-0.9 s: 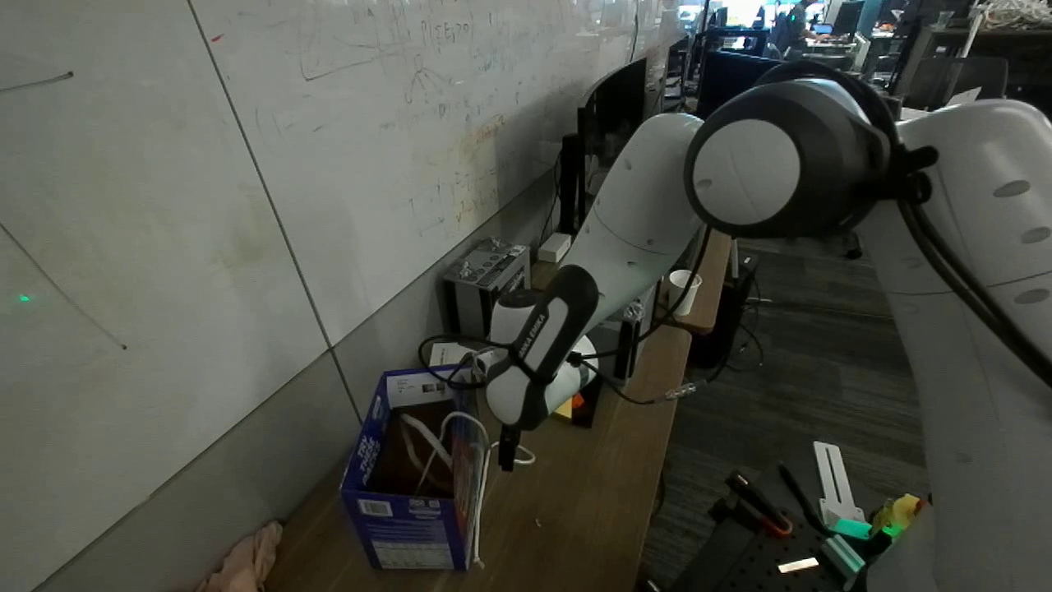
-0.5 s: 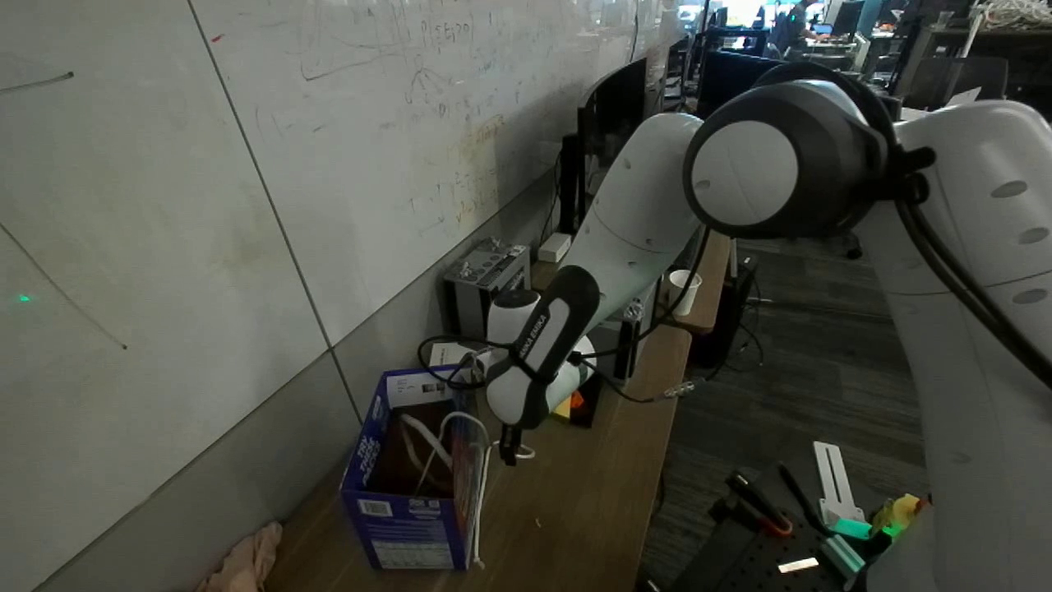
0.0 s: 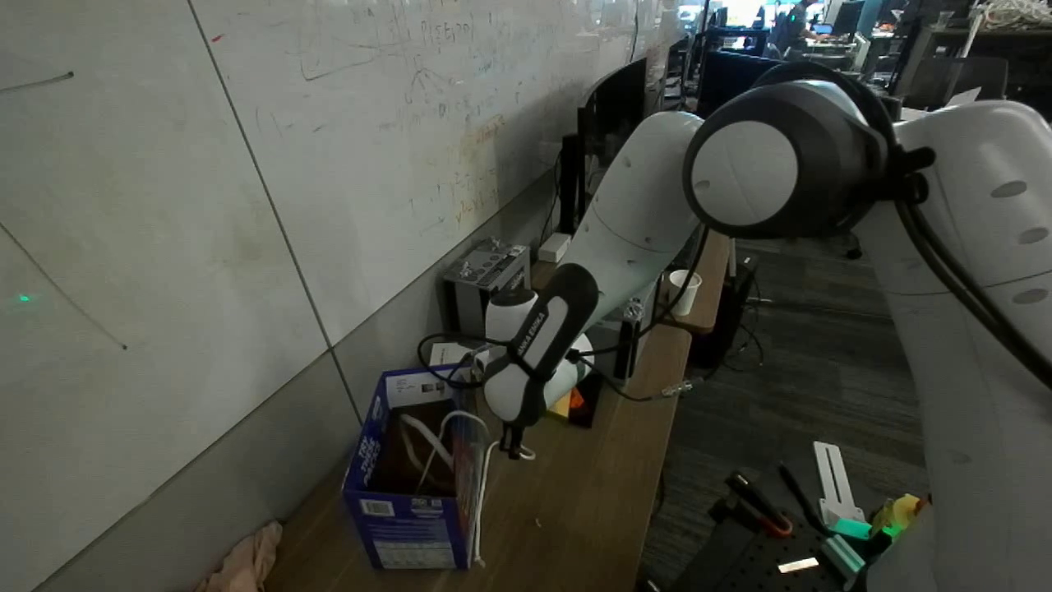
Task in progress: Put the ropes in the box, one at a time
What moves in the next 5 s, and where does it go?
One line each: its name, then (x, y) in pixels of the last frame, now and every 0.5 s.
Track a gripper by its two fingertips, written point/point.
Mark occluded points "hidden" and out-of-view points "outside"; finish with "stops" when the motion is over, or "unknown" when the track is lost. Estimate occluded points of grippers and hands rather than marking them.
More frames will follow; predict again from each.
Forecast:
white rope: (475, 467) (474, 469) (463, 450) (450, 412) (433, 355) (419, 324) (415, 343) (412, 363) (412, 398) (425, 443) (427, 454)
gripper: (515, 453)/(515, 455) (512, 448)/(511, 450) (482, 397)/(481, 398) (435, 311)/(433, 312) (398, 209)/(394, 209) (382, 160)/(378, 160) (353, 136)/(348, 136) (367, 199)/(363, 199) (375, 277)/(371, 278) (409, 285)/(361, 291) (537, 263)/(466, 283)

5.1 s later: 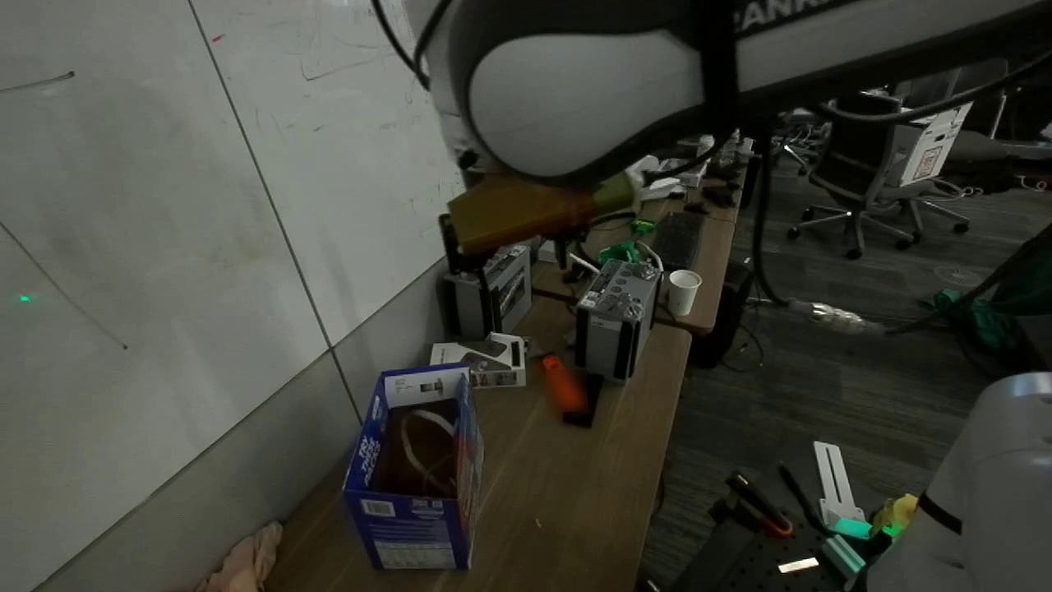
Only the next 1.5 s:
gripper: (556, 260)/(486, 283) (675, 243)/(623, 273) (750, 297)/(730, 342) (742, 323)/(728, 368)

